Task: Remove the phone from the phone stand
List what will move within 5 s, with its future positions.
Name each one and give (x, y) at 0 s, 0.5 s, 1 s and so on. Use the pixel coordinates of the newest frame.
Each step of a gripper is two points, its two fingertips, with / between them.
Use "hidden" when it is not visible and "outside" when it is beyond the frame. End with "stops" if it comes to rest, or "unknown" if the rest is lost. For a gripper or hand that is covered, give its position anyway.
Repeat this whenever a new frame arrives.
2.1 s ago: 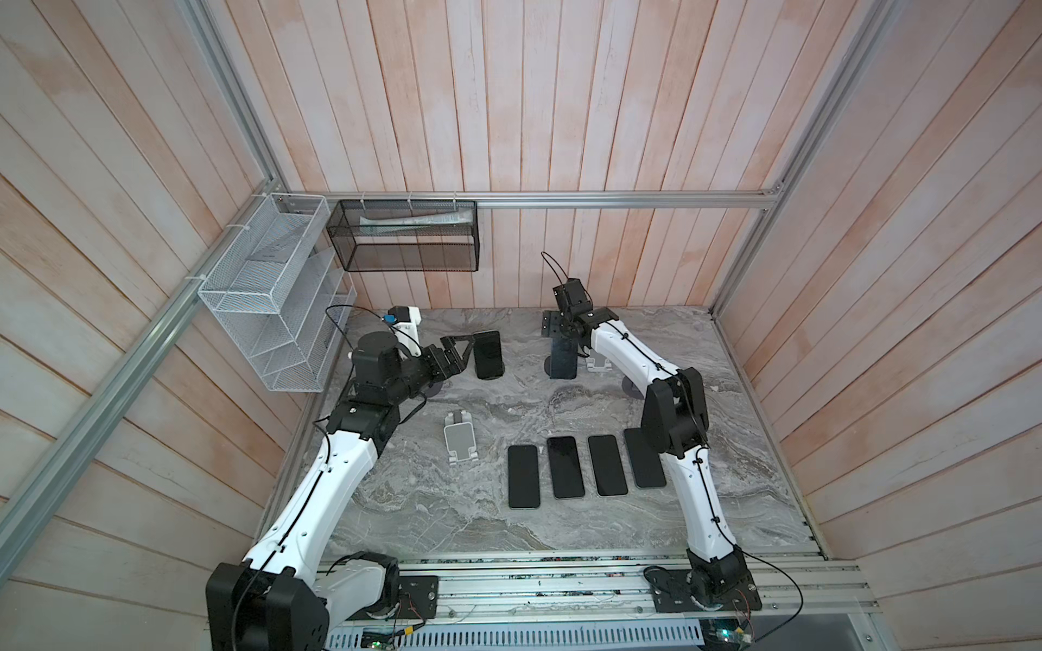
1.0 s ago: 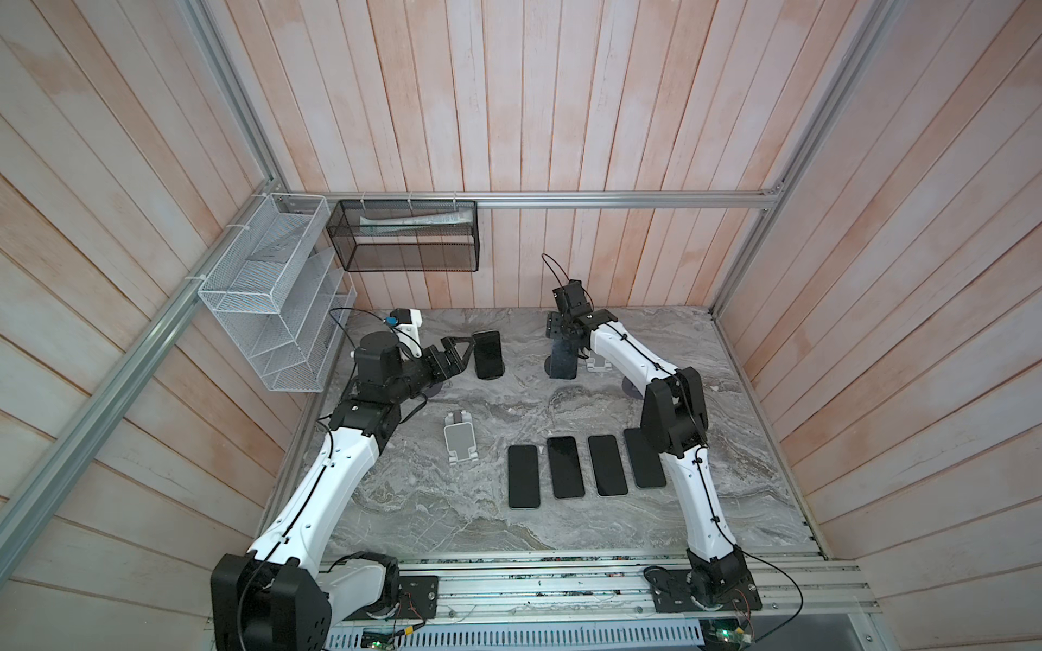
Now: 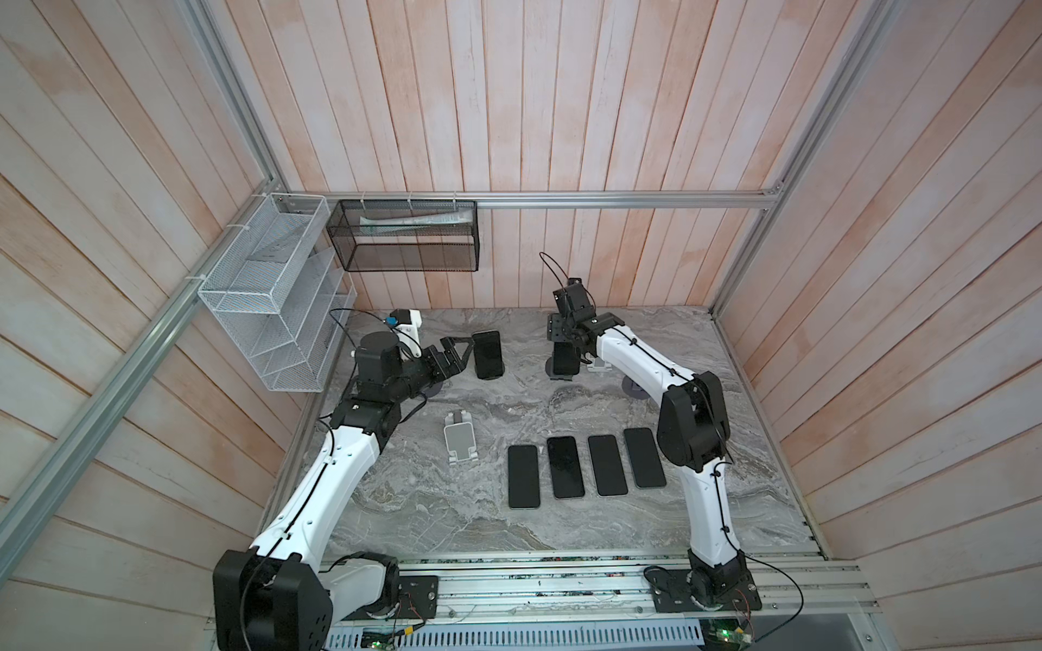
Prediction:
black smartphone: (565, 352) (564, 349) (559, 351) (549, 364) (538, 384) (533, 399) (529, 407) (523, 407) stops
right gripper: (550, 340)/(580, 342) (548, 338)/(578, 339) (542, 341)/(573, 342) (532, 354)/(564, 355) (522, 374)/(553, 375) (516, 386)/(547, 386) (512, 391)/(544, 391) (506, 391)/(538, 391) (504, 392)/(536, 392) stops

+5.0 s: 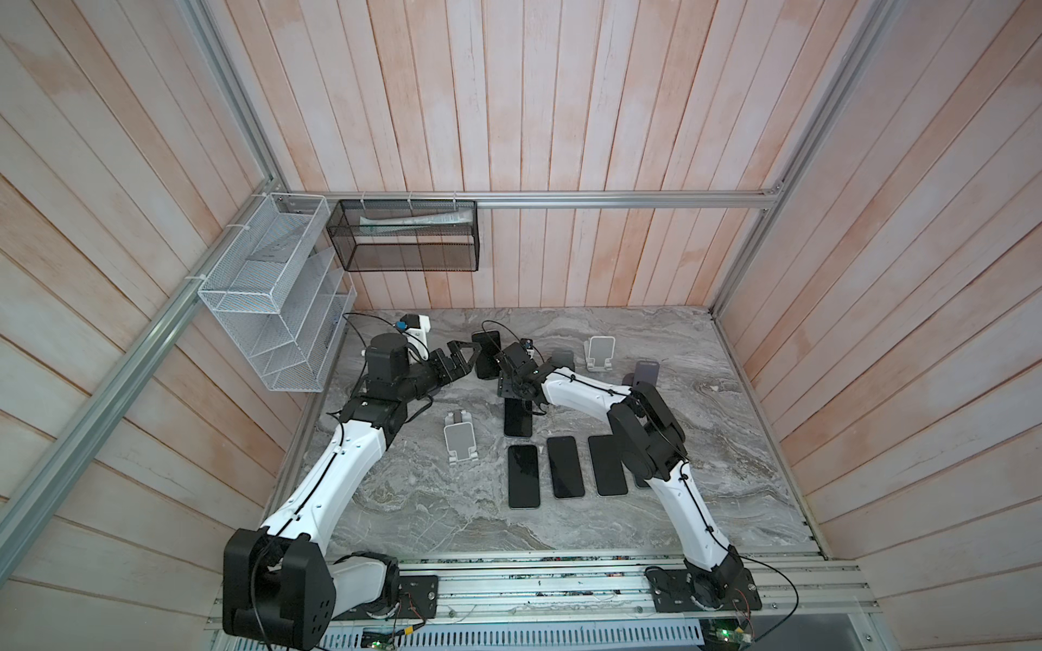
right gripper: (500, 397)/(532, 397) (493, 402)/(529, 402) (505, 386)/(539, 388) (516, 370)/(549, 373) (544, 361)/(570, 373) (547, 367)/(574, 374) (539, 364)/(567, 370) (526, 359)/(553, 364) (517, 358)/(549, 362) (515, 348)/(545, 359) (487, 353)/(519, 356)

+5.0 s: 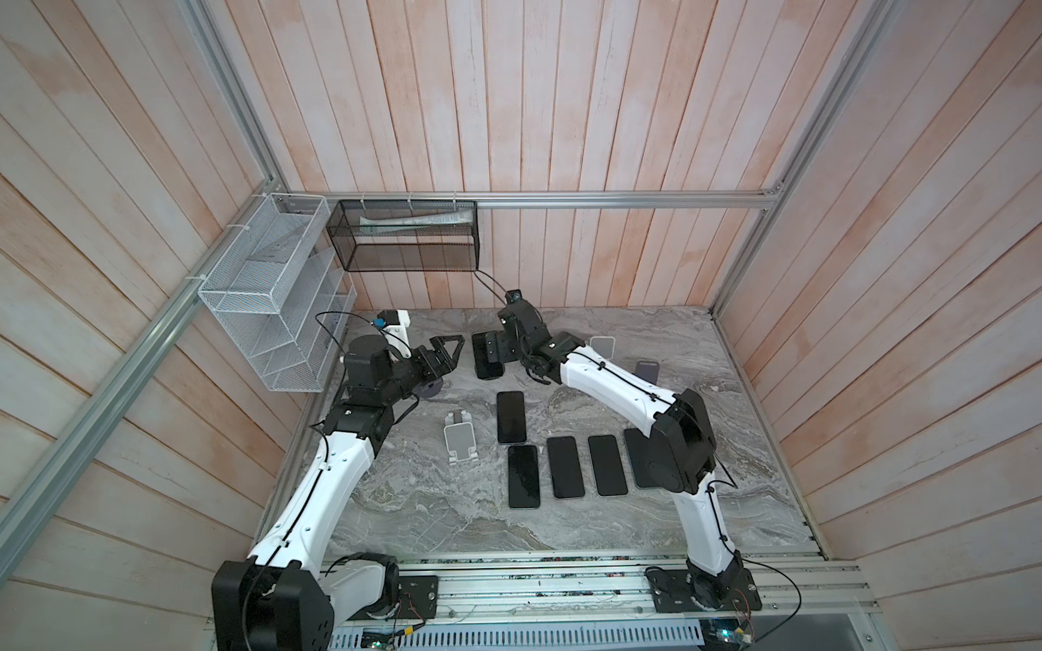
black smartphone: (487, 355) (487, 355) (487, 355) (487, 355) (487, 355) (486, 355) (486, 355) (484, 356) (495, 355) (536, 369) (571, 389)
left gripper: (462, 337)/(451, 365) (459, 335)/(448, 365) (461, 335)/(448, 365) (461, 335)/(448, 365) (461, 335)/(448, 365) (462, 335)/(449, 364) (460, 333)/(447, 363) (458, 332)/(445, 363) (459, 333)/(446, 363) (474, 340)/(461, 367) (504, 358)/(489, 381)
right gripper: (487, 353)/(519, 356) (459, 345)/(498, 348) (464, 353)/(503, 353) (466, 354)/(503, 354) (466, 355)/(503, 355) (467, 357)/(502, 357) (467, 358)/(501, 358) (466, 359)/(499, 359) (478, 357)/(510, 357) (519, 367)/(550, 367) (555, 383)/(586, 383)

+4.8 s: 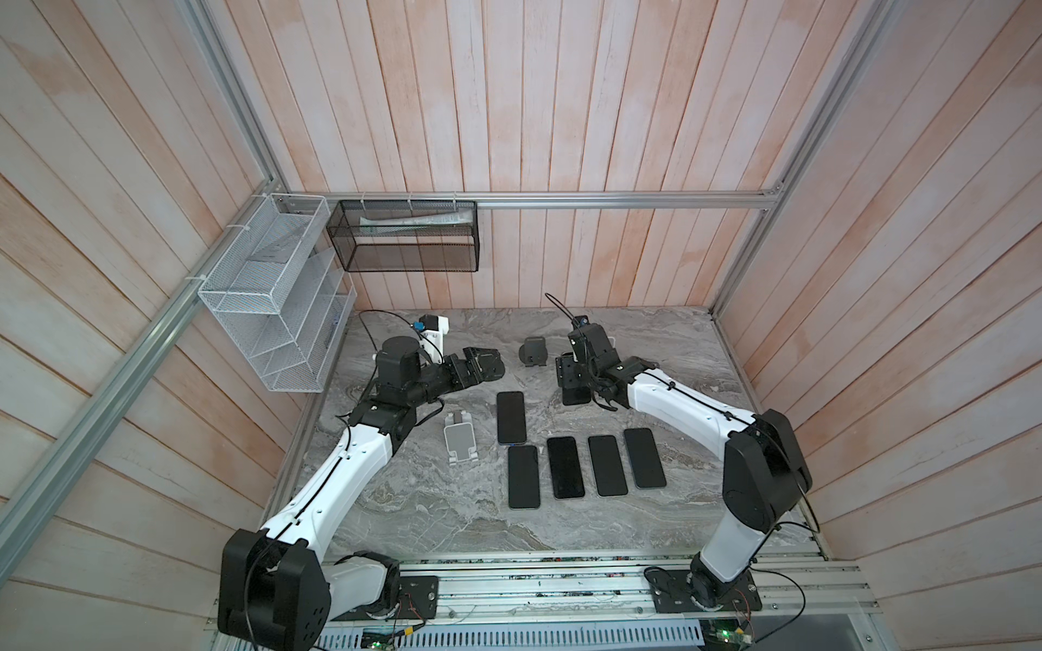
black smartphone: (575, 382) (565, 399) (565, 398) (563, 400) (559, 411) stops
left gripper: (493, 350)/(480, 374) (521, 369)/(502, 391) (521, 369)/(502, 391) (521, 369)/(502, 391) (521, 369)/(502, 391) (519, 368)/(500, 391) (519, 368)/(500, 391) (518, 367)/(499, 390) (504, 358)/(490, 384) (469, 356)/(469, 376) (425, 381)/(446, 375)
right gripper: (558, 379)/(589, 379) (550, 389)/(581, 389) (549, 387)/(580, 387) (547, 389)/(580, 389) (541, 400)/(574, 400) (534, 402)/(570, 400) (532, 403)/(570, 401) (531, 404)/(570, 403) (541, 394)/(575, 398) (572, 384)/(599, 397) (616, 398)/(646, 412)

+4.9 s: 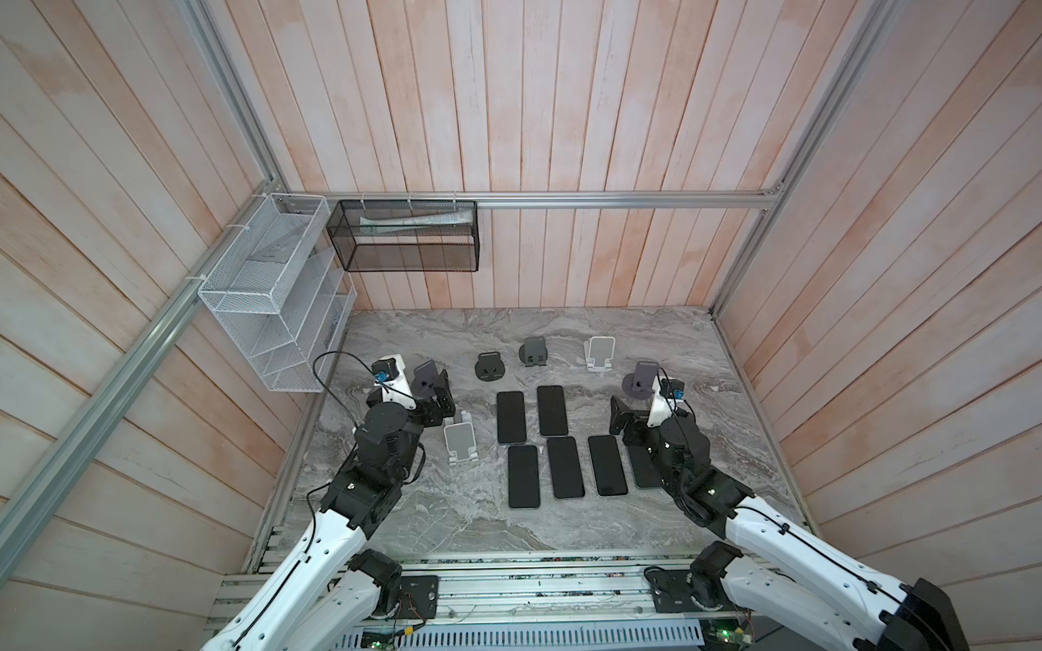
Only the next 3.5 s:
left gripper: (430, 378)/(446, 371) (394, 396)/(441, 394) (365, 398)/(412, 394) stops
right gripper: (612, 399)/(640, 413) (639, 391)/(680, 402) (669, 392)/(716, 399) (678, 385)/(723, 394) stops

